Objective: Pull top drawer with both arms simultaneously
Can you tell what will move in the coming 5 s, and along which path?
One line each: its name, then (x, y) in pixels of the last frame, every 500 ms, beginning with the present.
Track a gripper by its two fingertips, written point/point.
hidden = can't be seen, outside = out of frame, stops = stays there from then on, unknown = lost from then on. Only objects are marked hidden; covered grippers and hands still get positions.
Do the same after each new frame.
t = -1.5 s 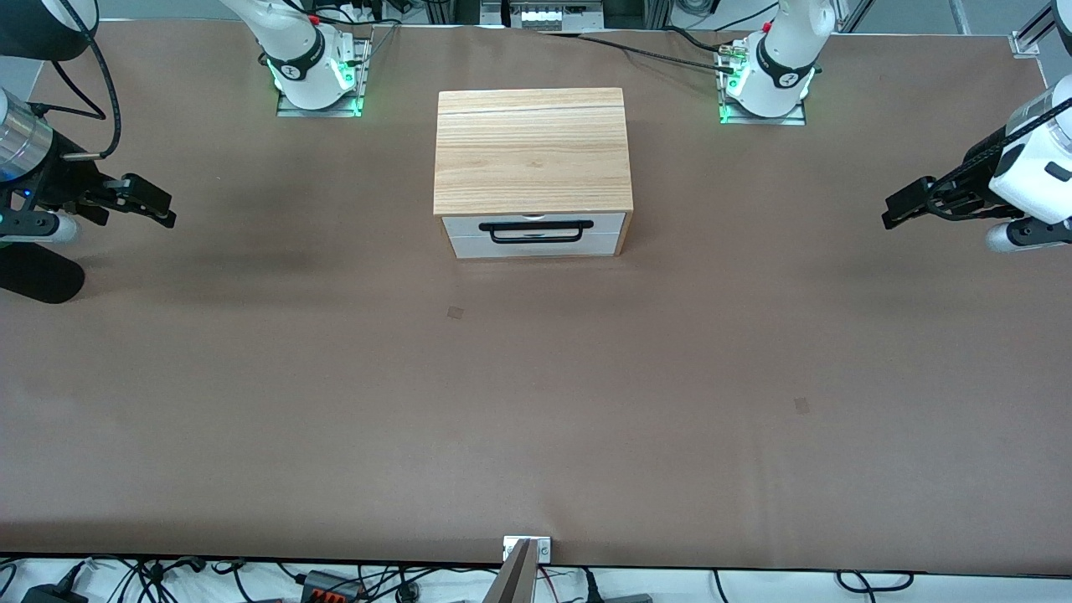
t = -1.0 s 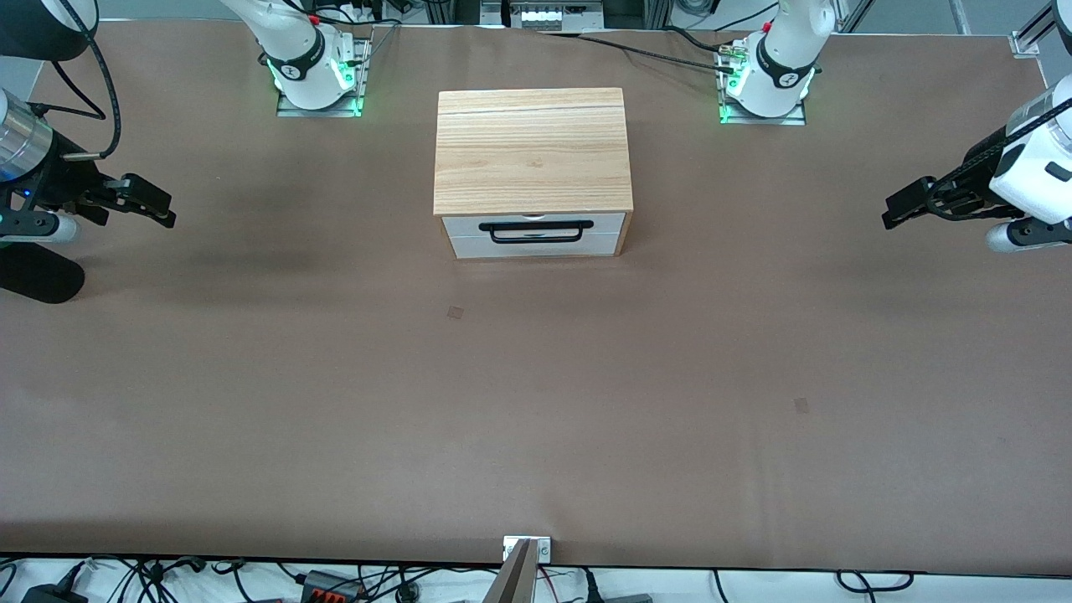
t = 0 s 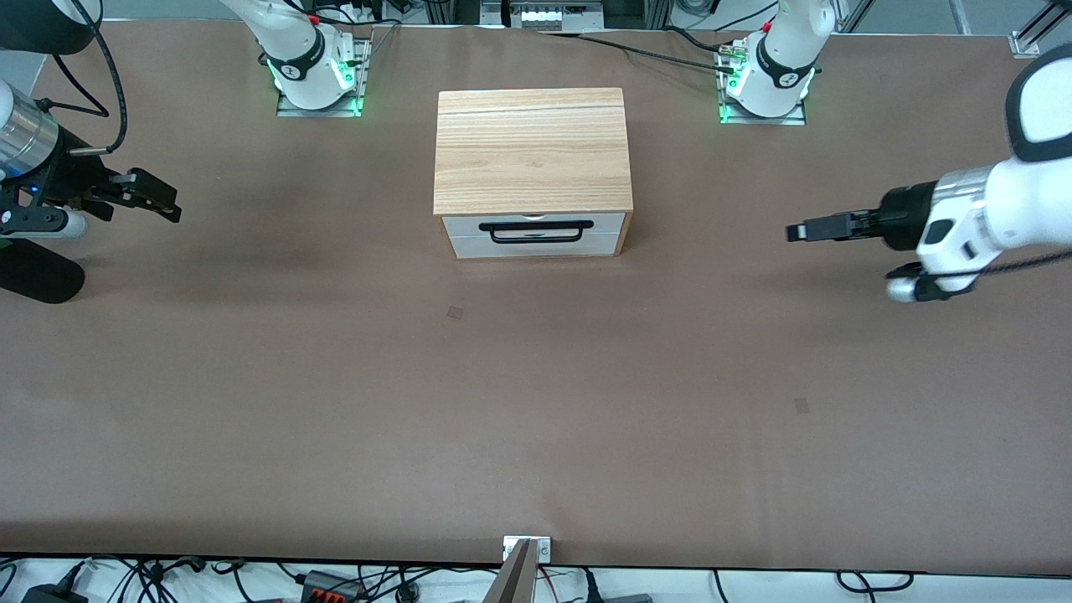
robot's left gripper: (785, 233)/(825, 230) (733, 252)/(760, 261) (678, 275)/(704, 284) (647, 282)/(667, 288) (611, 261)/(628, 268) (592, 250)/(596, 260) (591, 242)/(590, 251) (585, 234)/(584, 243) (579, 230)/(578, 237) stops
robot's right gripper: (113, 216)/(175, 217) (155, 228)/(215, 227) (204, 235)/(262, 234) (311, 242)/(359, 237) (378, 246)/(413, 239) (424, 265)/(437, 248) (456, 267)/(454, 249) (491, 252)/(488, 240) (518, 238)/(516, 228) stops

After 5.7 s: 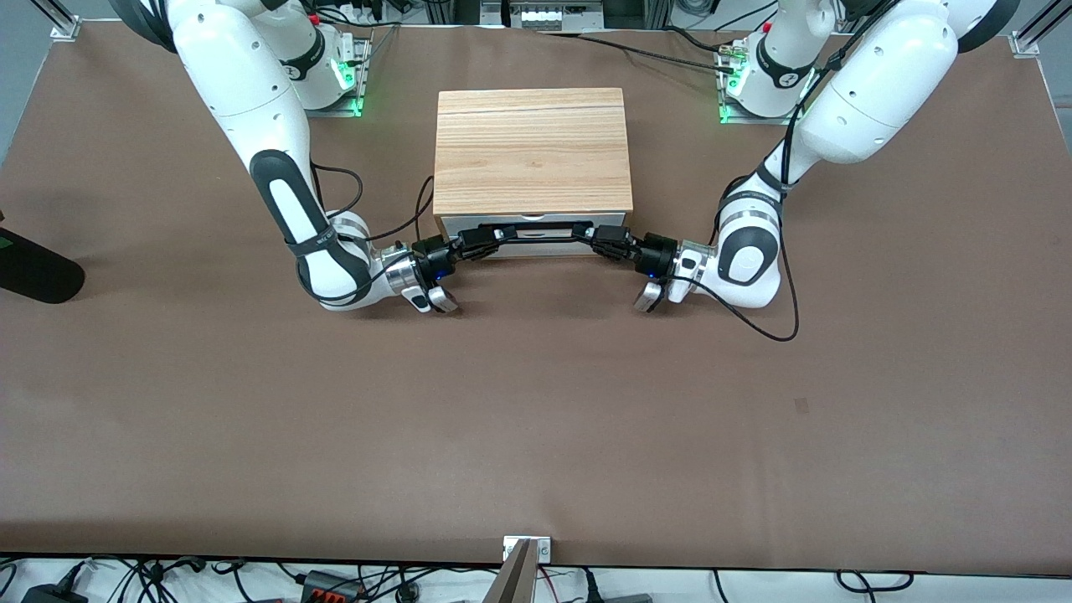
white-fronted wooden drawer with black handle: (534, 226) (534, 230) (533, 237) (535, 246) stops
robot's left gripper: (572, 231)/(572, 234) (572, 235)/(572, 238) (572, 255)/(572, 258) (574, 279)/(574, 282) (575, 286)/(575, 289) (587, 295)/(586, 300) (594, 302)/(593, 307) (623, 319)/(621, 325) (641, 323)/(640, 333) (674, 316)/(671, 343) (703, 318)/(703, 348)
robot's right gripper: (516, 232)/(516, 230) (516, 235)/(516, 233) (516, 255)/(515, 253) (517, 280)/(516, 277) (516, 289)/(515, 286) (494, 309)/(492, 298) (486, 316)/(486, 304) (443, 339)/(450, 329) (352, 332)/(372, 323) (308, 307)/(332, 308) (230, 302)/(270, 306)

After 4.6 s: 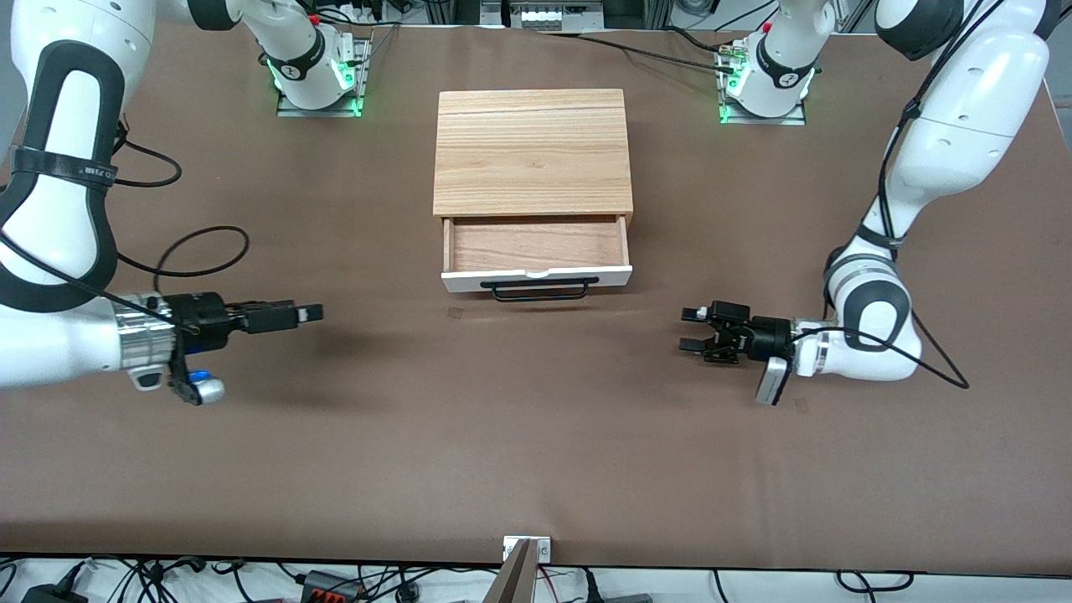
robot's left gripper: (681, 316)/(678, 343) (708, 317)/(710, 347) (739, 320)/(756, 348) (775, 304)/(807, 330) (859, 276)/(908, 304) (921, 285)/(986, 290) (937, 283)/(1005, 274) (935, 259)/(1001, 248) (941, 248)/(1006, 235) (944, 250)/(1011, 237) (930, 246)/(999, 235)
robot's right gripper: (296, 306)/(322, 310) (202, 298)/(250, 300) (81, 287)/(144, 292) (91, 251)/(152, 256) (102, 223)/(162, 227) stops

